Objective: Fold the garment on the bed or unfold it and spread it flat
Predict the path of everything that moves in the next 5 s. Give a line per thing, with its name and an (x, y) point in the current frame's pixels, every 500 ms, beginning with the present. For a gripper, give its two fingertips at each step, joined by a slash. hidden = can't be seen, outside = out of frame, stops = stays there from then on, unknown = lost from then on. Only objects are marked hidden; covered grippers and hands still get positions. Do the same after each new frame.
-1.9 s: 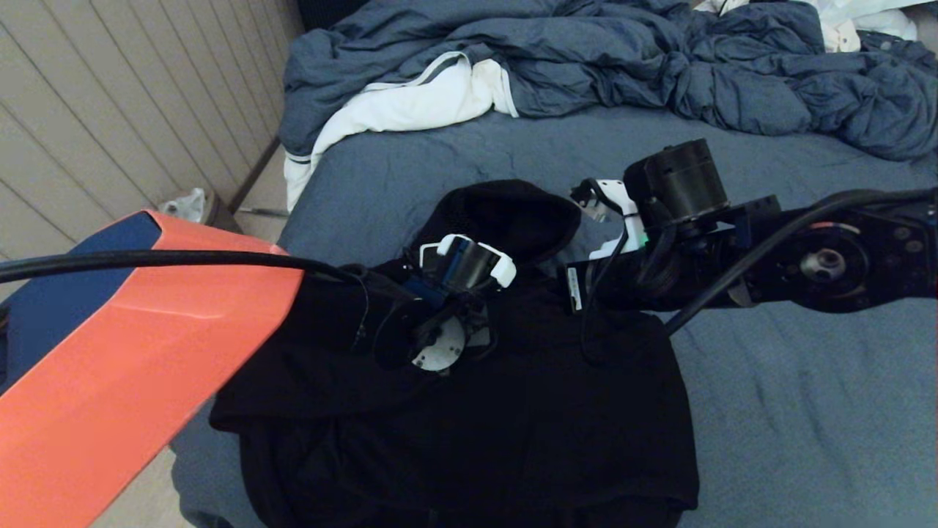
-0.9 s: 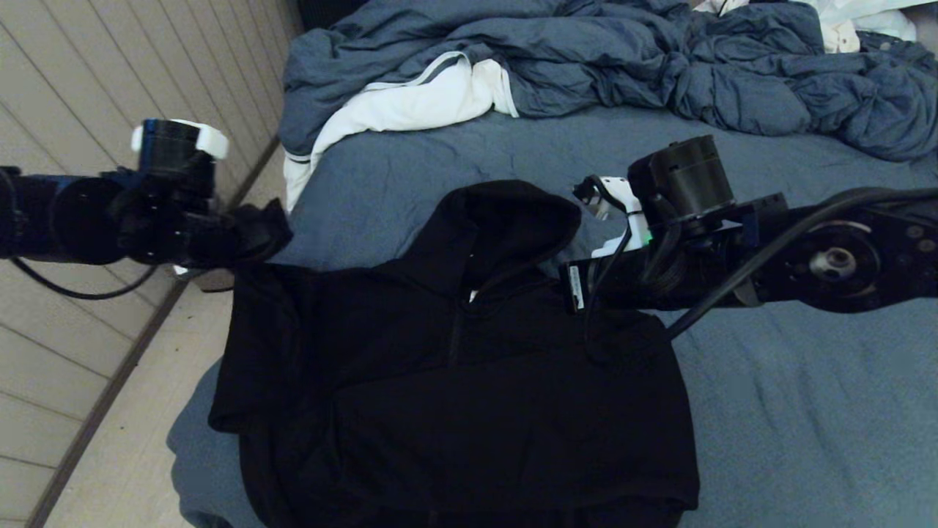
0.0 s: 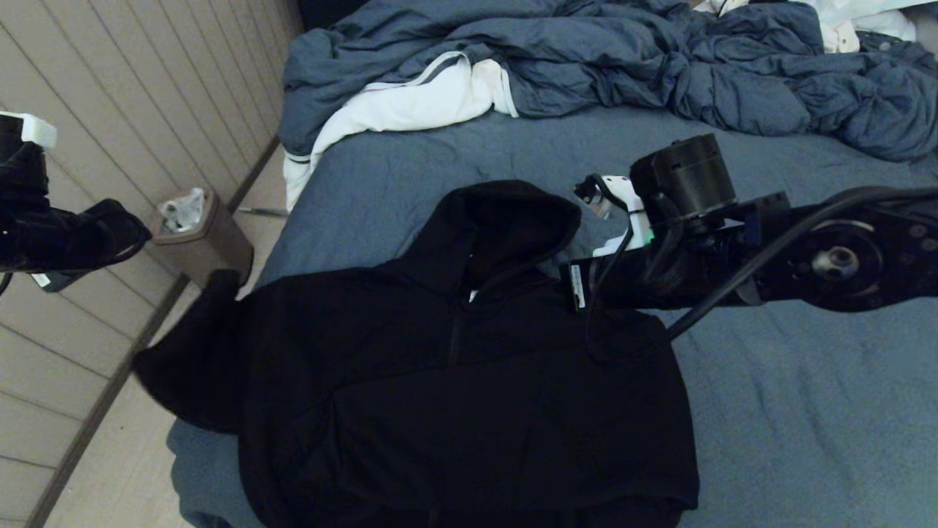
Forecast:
robot's left gripper: (105, 261)/(150, 234) (161, 273)/(222, 240) (294, 311)/(340, 295) (354, 306)/(355, 306) (354, 323)/(355, 322) stops
robot's right gripper: (563, 284)/(565, 284) (562, 286)/(564, 285) (559, 291)/(561, 290) (538, 312)/(540, 311) (490, 384)/(493, 383) (459, 429)/(473, 418) (428, 451)/(475, 414) (416, 453)/(473, 406) (412, 456)/(472, 405) (414, 452)/(475, 401) (423, 447)/(469, 404)

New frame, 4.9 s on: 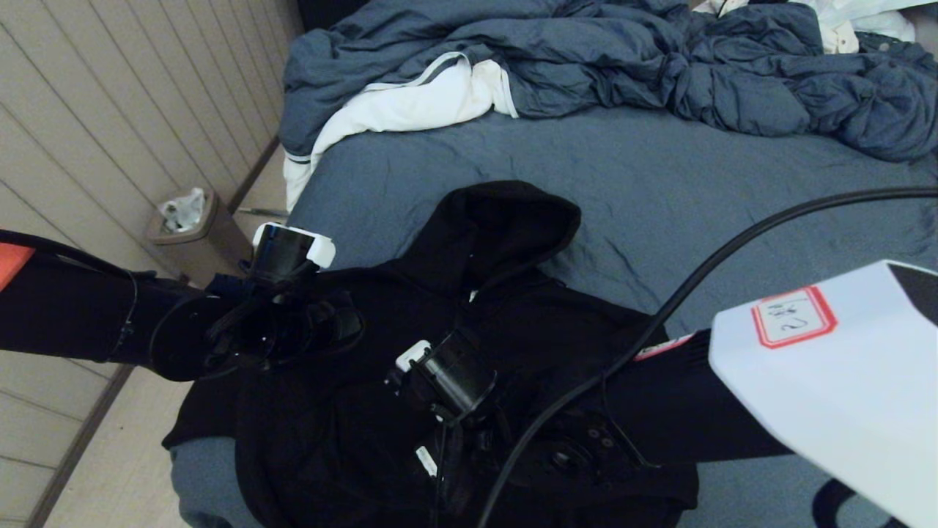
black zip hoodie: (454, 396) (454, 396) (457, 395) (460, 391) (477, 386) (489, 387) (493, 388) stops
robot's right gripper: (417, 452)/(476, 399) (436, 430)/(452, 415) (449, 412)/(451, 411) (566, 311)/(568, 311) (747, 268)/(749, 268) (825, 265)/(828, 265) (857, 284)/(860, 284) (873, 325)/(876, 325) (882, 333)/(884, 333) (858, 332)/(908, 332) (872, 312)/(934, 312)

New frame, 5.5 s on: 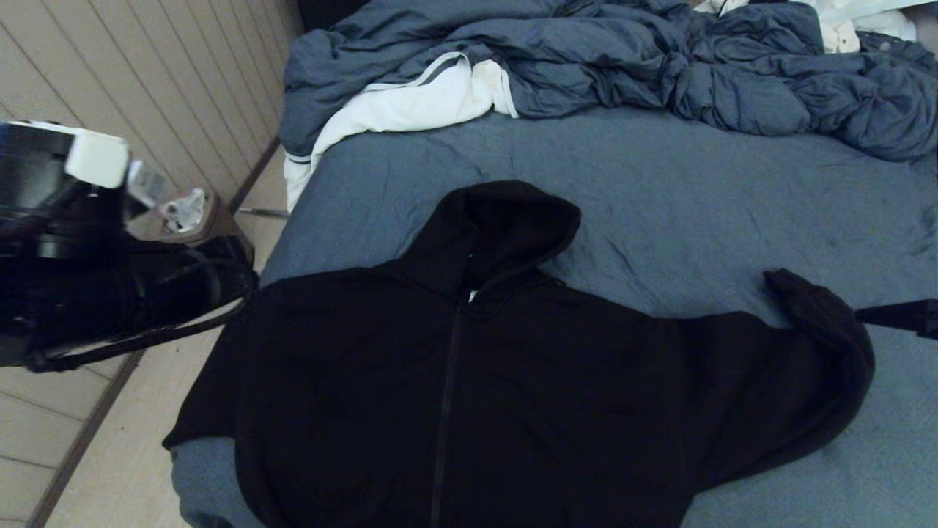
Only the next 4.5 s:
robot's left gripper: (255, 274)/(257, 273) (8, 350)/(11, 349) outside outside outside outside outside outside stops
robot's right gripper: (864, 316)/(928, 331) (853, 381)/(913, 408) outside outside outside outside outside outside outside outside

